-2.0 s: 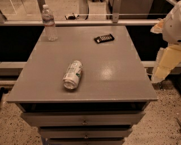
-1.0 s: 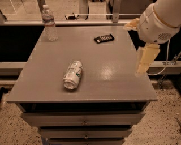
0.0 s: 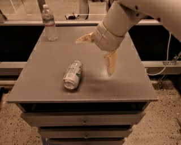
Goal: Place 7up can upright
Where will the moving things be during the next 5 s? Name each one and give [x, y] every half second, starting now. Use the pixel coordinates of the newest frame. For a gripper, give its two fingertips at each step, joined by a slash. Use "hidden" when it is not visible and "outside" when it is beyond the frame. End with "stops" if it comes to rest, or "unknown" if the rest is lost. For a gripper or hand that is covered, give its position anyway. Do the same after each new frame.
white and green 7up can: [73, 75] [73, 75] [73, 75] [73, 75] [73, 75] [73, 73] [75, 68] [73, 59] [71, 50] [71, 38] [76, 28]
robot gripper: [76, 42]/[109, 76] [67, 49]/[103, 76] [58, 55]/[97, 75] [55, 61]/[92, 73] [64, 65]/[88, 71] [65, 65]/[85, 69] [67, 60]/[86, 63] [64, 51]/[83, 52] [61, 41]/[80, 41] [59, 30]/[78, 29] [64, 19]/[82, 18]

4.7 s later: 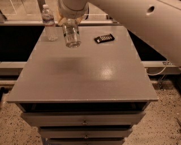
white and green 7up can: [71, 32] [78, 26] [75, 26] [72, 27] [75, 27] [76, 27] [75, 33] [79, 42] [87, 48] [91, 50] [92, 50]
robot gripper: [59, 25]/[79, 23] [66, 16]/[83, 16] [63, 15]/[77, 13] [59, 16]/[70, 12] [64, 15]/[72, 11] [64, 17]/[72, 12] [63, 26]/[70, 17] [67, 38]/[74, 26] [77, 45]/[82, 32] [82, 46]/[87, 34] [83, 46]/[88, 34]

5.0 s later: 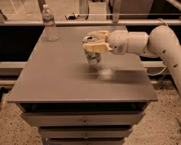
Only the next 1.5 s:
white and green 7up can: [92, 50] [93, 55] [96, 60] [98, 62]
robot gripper: [83, 46]/[88, 34] [86, 51]/[89, 39] [89, 57]/[92, 44] [97, 68]/[101, 46]

